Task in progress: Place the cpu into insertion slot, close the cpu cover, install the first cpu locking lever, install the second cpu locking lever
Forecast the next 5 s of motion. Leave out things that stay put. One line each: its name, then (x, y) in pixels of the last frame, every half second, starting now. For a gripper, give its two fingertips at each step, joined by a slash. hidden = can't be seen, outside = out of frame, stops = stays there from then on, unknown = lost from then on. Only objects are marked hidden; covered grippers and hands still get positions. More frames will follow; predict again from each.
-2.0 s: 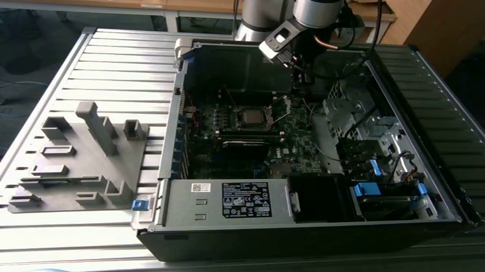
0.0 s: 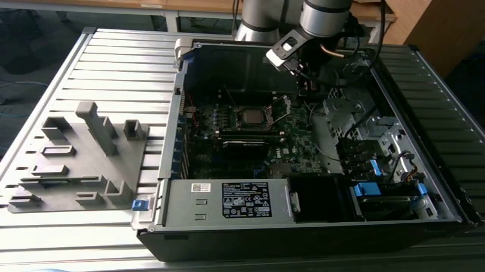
gripper: (299, 97)/(299, 97) (298, 100)/(298, 100) (298, 101)/(298, 101) (297, 102)/(297, 101) (297, 102)/(297, 101) (297, 102)/(297, 101) (297, 102)/(297, 101) (294, 102)/(294, 102) (290, 102)/(290, 102) (284, 102)/(284, 102) (277, 102)/(277, 101)

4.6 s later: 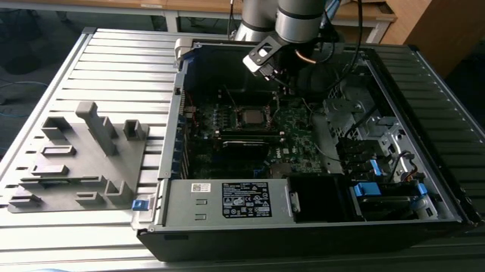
metal CPU socket cover: (272, 107) (268, 109) (263, 111) (259, 113) (255, 116) stops
gripper: (283, 102)/(283, 102) (276, 102)/(276, 101) (274, 101)/(274, 101) (274, 102)/(274, 101) (271, 103)/(271, 102) (270, 104)/(270, 103) (270, 104)/(270, 103) (269, 104)/(269, 103) (267, 104)/(267, 103) (263, 104)/(263, 104) (259, 104)/(259, 104)

